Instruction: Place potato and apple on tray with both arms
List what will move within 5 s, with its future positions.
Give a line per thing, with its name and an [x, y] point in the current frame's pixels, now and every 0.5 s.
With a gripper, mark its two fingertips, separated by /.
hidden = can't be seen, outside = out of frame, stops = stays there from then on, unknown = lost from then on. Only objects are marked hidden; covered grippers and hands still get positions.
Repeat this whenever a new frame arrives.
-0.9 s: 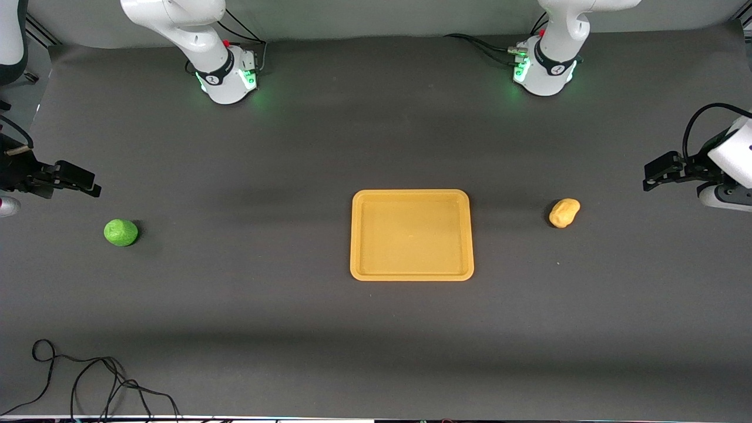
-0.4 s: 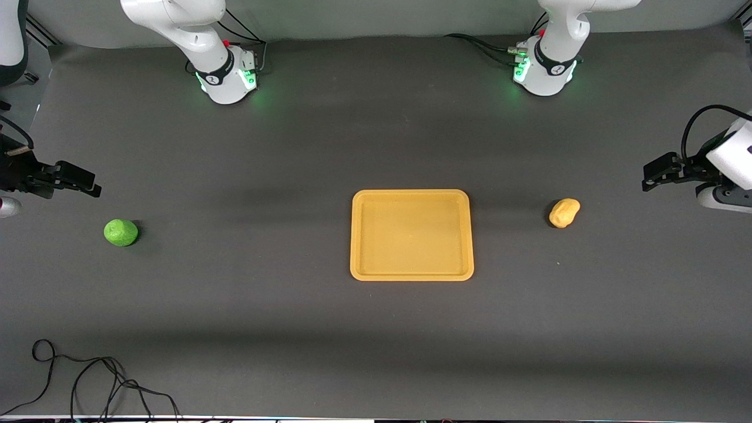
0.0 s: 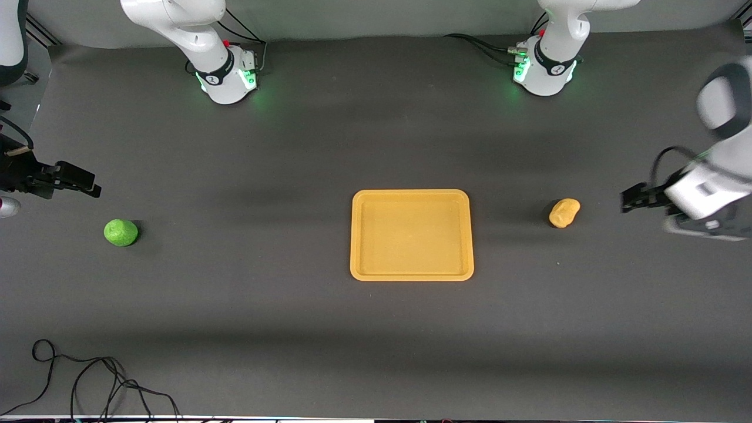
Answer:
yellow potato: [564, 213] [564, 213] [564, 213] [543, 225] [477, 234] [459, 237] [456, 239] stops
green apple: [120, 233] [120, 233] [120, 233] [120, 233] [120, 233] [120, 233] [120, 233] [119, 234] [81, 228] [88, 223] [192, 216]
robot's left gripper: [624, 209]/[665, 214] [571, 200]/[600, 211] [553, 204]/[577, 216] [542, 216]/[559, 221] [456, 230]/[475, 230] [441, 238]/[459, 235] [440, 240]/[470, 235] [476, 245]/[510, 238] [574, 218]/[616, 220] [621, 188]/[669, 192] [628, 173]/[678, 176]
robot's right gripper: [54, 194]/[97, 193] [52, 191]/[94, 191] outside/[34, 182] [5, 183]/[43, 181] [57, 202]/[89, 201] [89, 226]/[118, 223] [102, 234]/[130, 230] [109, 236]/[130, 233] [70, 239]/[93, 234] [53, 226]/[82, 220] [175, 220]/[205, 218]

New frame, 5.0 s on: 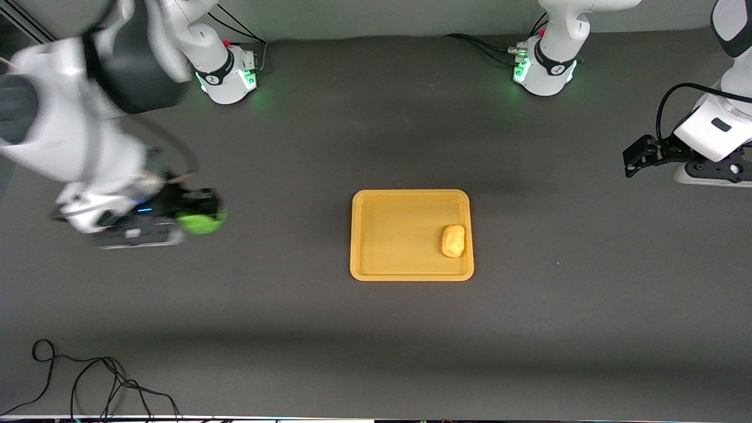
green apple: [201, 215] [370, 192] [409, 211] hidden hidden hidden [405, 236] stops
robot's right gripper: [186, 218]/[216, 216] [354, 196]/[381, 198] [395, 217]/[418, 221] [395, 233]/[417, 236] [391, 233]/[423, 238] [339, 182]/[380, 192] [220, 177]/[262, 188] [103, 179]/[145, 185] [55, 182]/[96, 186] [56, 177]/[98, 179] [56, 179]/[100, 177]

